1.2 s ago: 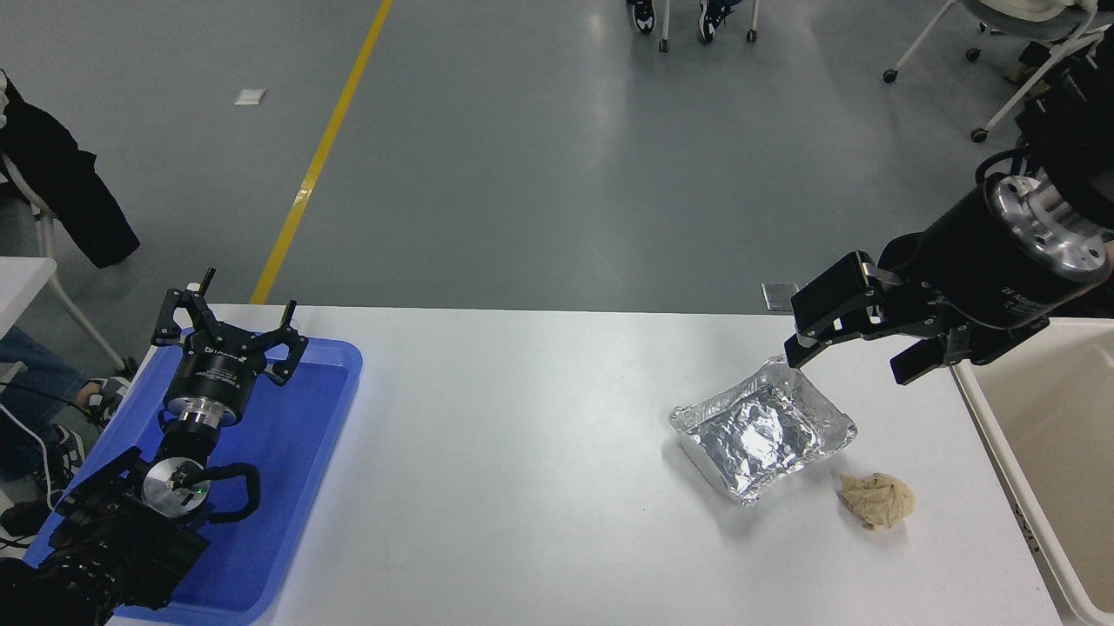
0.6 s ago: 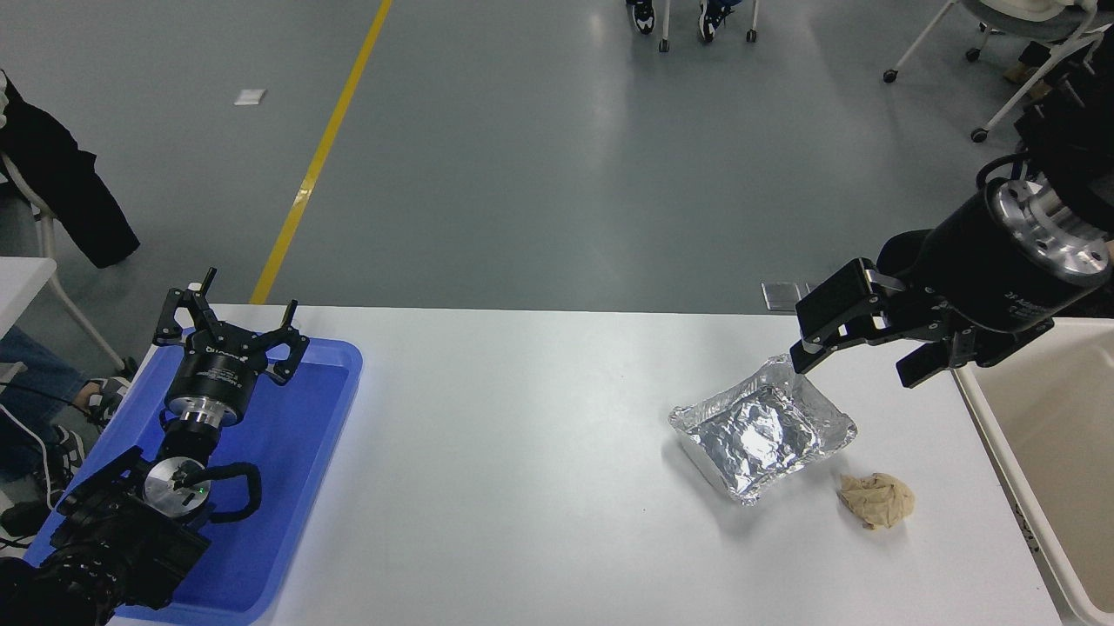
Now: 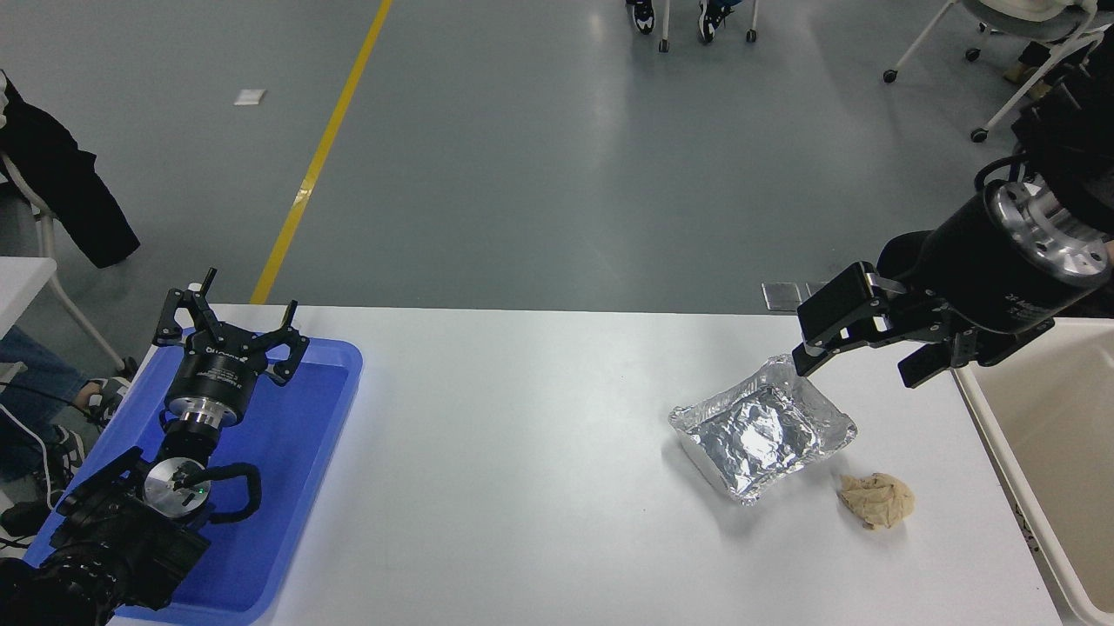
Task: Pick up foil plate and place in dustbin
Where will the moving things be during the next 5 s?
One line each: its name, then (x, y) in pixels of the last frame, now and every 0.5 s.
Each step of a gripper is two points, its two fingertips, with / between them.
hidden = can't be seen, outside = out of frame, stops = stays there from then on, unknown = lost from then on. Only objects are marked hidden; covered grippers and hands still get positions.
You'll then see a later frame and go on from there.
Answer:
silver foil plate: (762, 431) (762, 431) (762, 431) (762, 431) (762, 431) (762, 431) (761, 430) (754, 418) (755, 406) (786, 383) (848, 323)
robot's right gripper: (810, 368)/(909, 377) (793, 351)/(886, 354) (802, 339)/(879, 320) (801, 332)/(865, 306) (788, 362)/(846, 336) (796, 392)/(842, 373) (808, 403)/(839, 390) (825, 405)/(825, 405) (822, 398)/(822, 398) (872, 357)/(872, 357) (949, 267)/(949, 267)

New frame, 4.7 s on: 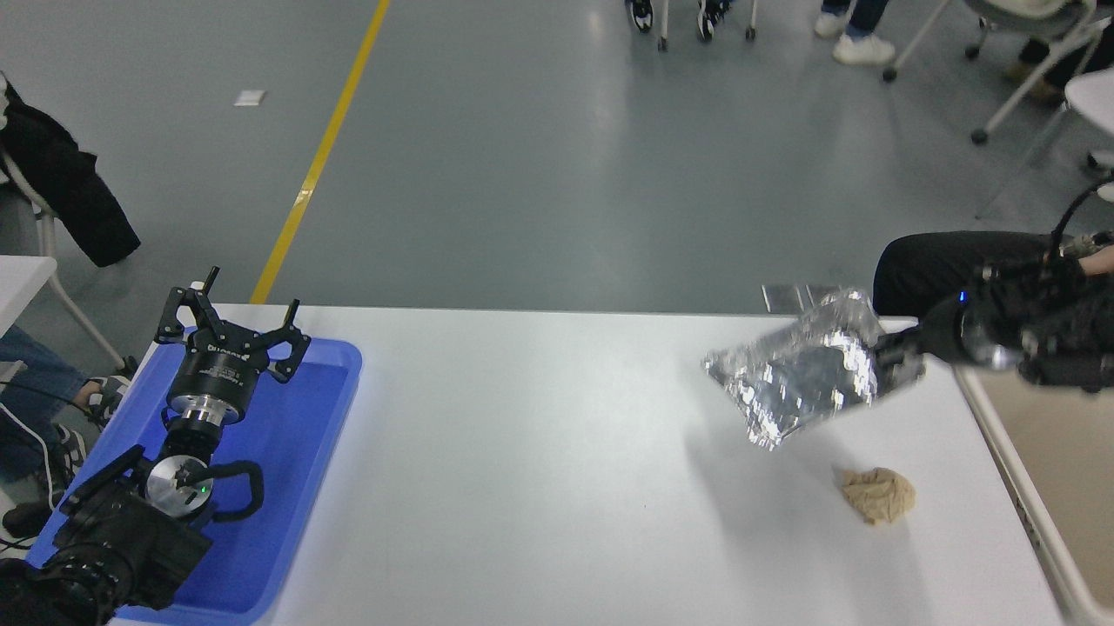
silver foil plate: (806, 369) (876, 291) (990, 267) (1097, 302) (1104, 379) (1098, 386) (1083, 442) hidden hidden hidden hidden
robot's right gripper: (902, 322)/(902, 322) (978, 229)/(978, 229) (1111, 215)/(1111, 215) outside outside outside outside outside (991, 346)/(1074, 356) (831, 300)/(913, 300) (725, 322)/(815, 305)

